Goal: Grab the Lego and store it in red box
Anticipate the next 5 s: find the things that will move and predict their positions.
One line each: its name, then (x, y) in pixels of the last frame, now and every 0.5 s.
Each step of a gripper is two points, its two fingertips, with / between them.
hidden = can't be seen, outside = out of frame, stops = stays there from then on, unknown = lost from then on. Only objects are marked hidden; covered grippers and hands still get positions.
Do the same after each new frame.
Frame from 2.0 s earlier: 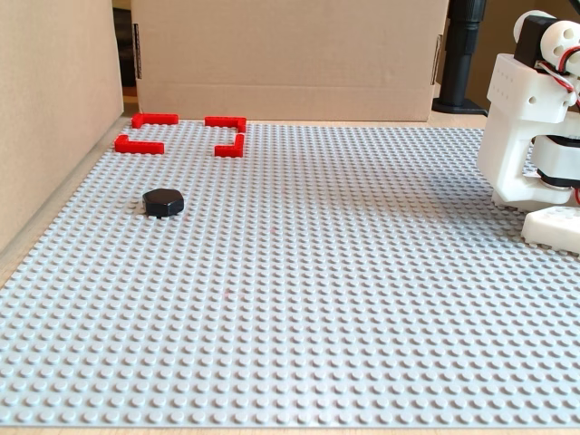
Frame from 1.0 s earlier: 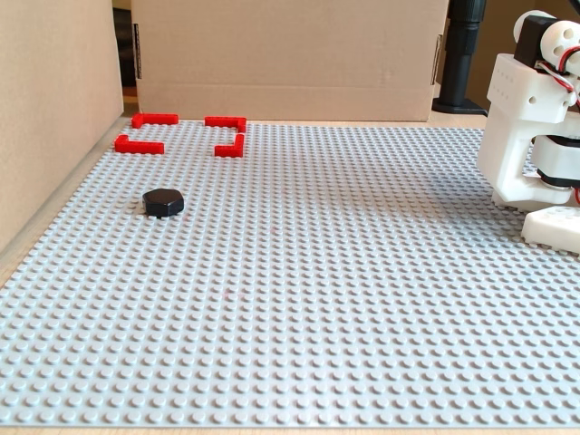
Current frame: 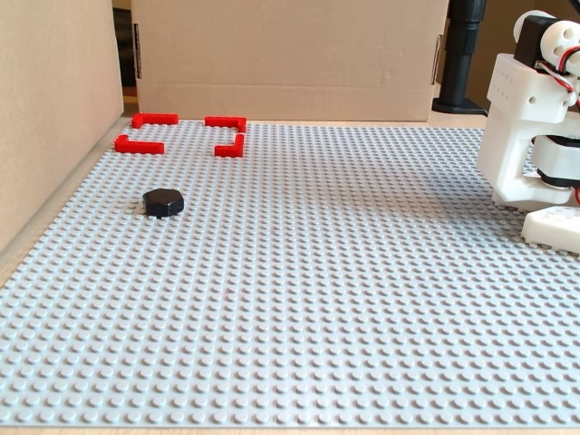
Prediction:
black hexagonal Lego piece: (163, 202) (163, 202) (163, 202) (163, 202) (163, 202) (163, 202) (163, 202) (157, 203) (150, 203) (143, 204) (141, 204)
white robot gripper: outside outside outside outside outside (223, 90)/(218, 82) (203, 120)/(194, 106) (193, 145)/(185, 128) (187, 166)/(181, 147) (181, 188)/(177, 166) (173, 205)/(170, 179)

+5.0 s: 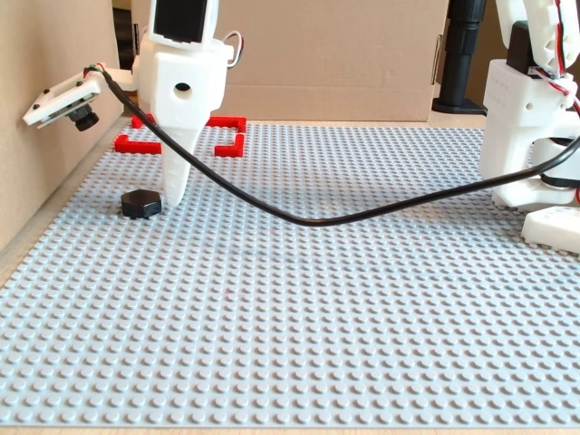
black hexagonal Lego piece: (141, 204) (141, 204) (140, 201) (146, 203) (157, 73) (202, 71) (205, 114) (204, 118) (207, 126) stops
brown cardboard box: (53, 95) (51, 90) (48, 84) stops
white robot gripper: (173, 205)/(170, 179) (152, 201)/(152, 178) (124, 216)/(130, 191) (135, 217)/(140, 199) (141, 82)/(150, 71) (188, 77)/(199, 68) (192, 121)/(205, 111) (191, 125)/(204, 115) (195, 111)/(209, 103) (197, 21)/(208, 14) outside

